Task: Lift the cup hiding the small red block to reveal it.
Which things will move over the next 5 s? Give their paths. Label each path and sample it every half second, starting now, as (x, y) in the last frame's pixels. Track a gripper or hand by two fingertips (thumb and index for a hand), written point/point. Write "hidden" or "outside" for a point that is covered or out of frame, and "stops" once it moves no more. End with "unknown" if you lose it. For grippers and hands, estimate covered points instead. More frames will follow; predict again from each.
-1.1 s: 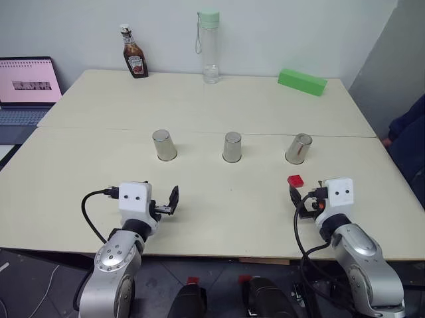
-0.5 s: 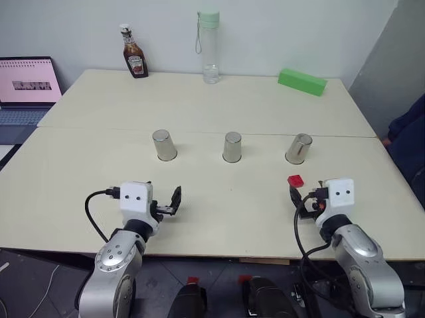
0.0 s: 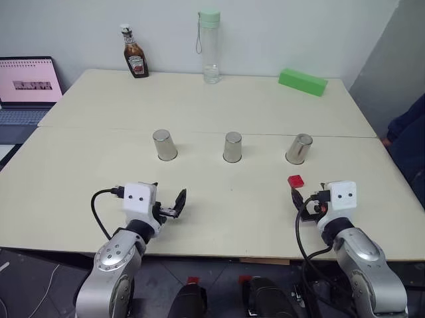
steel cup: (299, 149) (299, 149) (299, 149) (299, 149) (299, 149) (299, 149) (299, 149) (299, 172) (301, 149) (255, 136) (234, 147)
steel cup: (232, 147) (232, 147) (232, 147) (232, 147) (232, 147) (232, 147) (232, 147) (232, 147) (232, 147) (286, 155) (303, 150)
left gripper: (157, 183)/(185, 189) (170, 185)/(195, 197) (170, 186)/(195, 198) (171, 187)/(196, 200) (173, 187)/(198, 200) (174, 186)/(198, 200) (173, 188)/(198, 200) (171, 188)/(197, 200) (173, 191)/(197, 203) (172, 189)/(197, 202) (170, 188)/(195, 201)
human hand on the left: outside outside outside outside outside outside (384, 131)/(373, 129) (310, 176)/(285, 175) (310, 156)/(288, 156) (262, 146)/(243, 142) (244, 159)/(219, 151)
human hand on the right: outside outside outside outside outside outside outside outside (316, 111)/(301, 106) (292, 144)/(276, 154) (308, 147)/(290, 153)

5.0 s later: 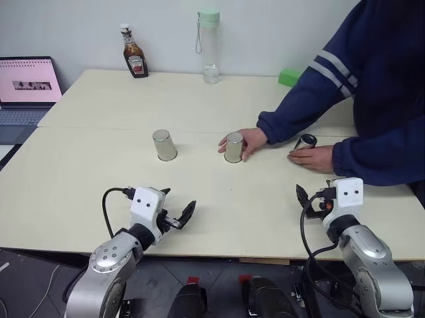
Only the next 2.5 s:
steel cup: (234, 147) (235, 147) (236, 147) (237, 147) (230, 144) (193, 142)
left gripper: (170, 188)/(195, 201) (189, 174)/(213, 183) (215, 156)/(238, 162) (229, 147)/(248, 153) (223, 140)/(239, 143) (186, 138)/(203, 139)
right gripper: (297, 184)/(327, 180) (286, 184)/(314, 176) (273, 185)/(298, 171) (281, 184)/(309, 174) (281, 184)/(311, 176) (277, 181)/(306, 174)

